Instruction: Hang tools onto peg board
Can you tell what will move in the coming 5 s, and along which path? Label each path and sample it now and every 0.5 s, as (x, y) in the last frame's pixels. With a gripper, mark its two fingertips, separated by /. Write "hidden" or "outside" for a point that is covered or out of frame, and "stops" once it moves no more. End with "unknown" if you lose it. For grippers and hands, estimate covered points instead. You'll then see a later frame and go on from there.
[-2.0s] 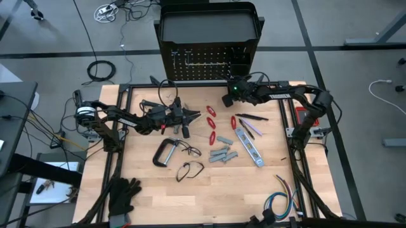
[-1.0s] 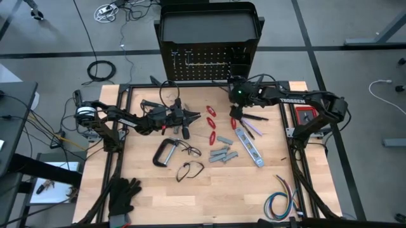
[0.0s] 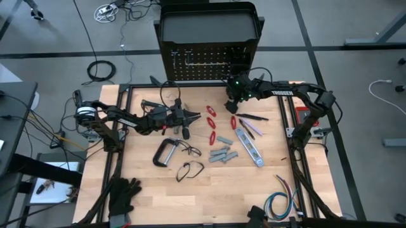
robot's right gripper: (224, 105)/(230, 95) (229, 100)/(235, 90) (231, 103)/(236, 91) (226, 105)/(232, 94) (224, 107)/(228, 98) (232, 103)/(236, 93) (239, 104)/(243, 91) (232, 94)/(242, 89) (234, 91)/(244, 90) (235, 91)/(244, 91) (228, 90)/(236, 89)

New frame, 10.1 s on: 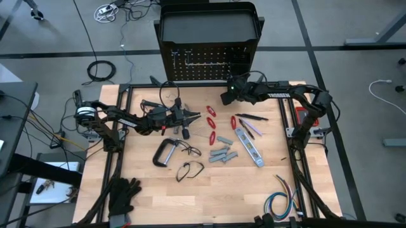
robot's right gripper: (228, 95)/(235, 93) (232, 94)/(240, 92) (229, 94)/(237, 92) (226, 96)/(231, 94) (227, 95)/(230, 94) (232, 92)/(233, 91) (231, 94)/(232, 93) (230, 97)/(232, 96) (231, 114)/(232, 113) (235, 132)/(236, 131) (229, 145)/(230, 142)

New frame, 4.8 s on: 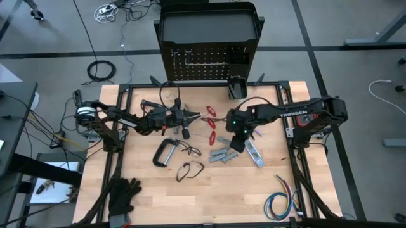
robot's right gripper: (233, 146)/(234, 144) (232, 150)/(235, 145) (230, 122)/(235, 115) (232, 93)/(240, 89) (230, 92)/(238, 89) (230, 96)/(238, 92) (231, 96)/(238, 91) (229, 94)/(236, 90) (232, 93)/(233, 92) stops

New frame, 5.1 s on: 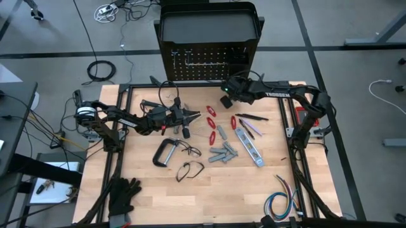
robot's left gripper: (200, 112)/(200, 114) (200, 112)/(200, 114) (199, 113)/(200, 115) (192, 126)/(192, 128) (173, 130)/(173, 131) (165, 137)/(165, 138) (158, 139)/(158, 139) (151, 165)/(150, 166) (152, 165)/(151, 166) (158, 164)/(158, 164) (160, 151)/(160, 151)
robot's right gripper: (234, 93)/(235, 92) (228, 109)/(229, 107) (225, 140)/(226, 137) (226, 139)/(228, 132) (241, 137)/(240, 133) (256, 137)/(256, 136) (264, 127)/(264, 127) (262, 121)/(262, 119) (263, 123)/(262, 122) (258, 140)/(257, 138) (256, 139)/(256, 138)

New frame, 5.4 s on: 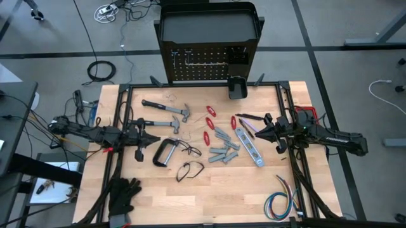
robot's left gripper: (160, 139)/(160, 140) (161, 133)/(161, 133) (159, 126)/(159, 127) (157, 122)/(157, 123) stops

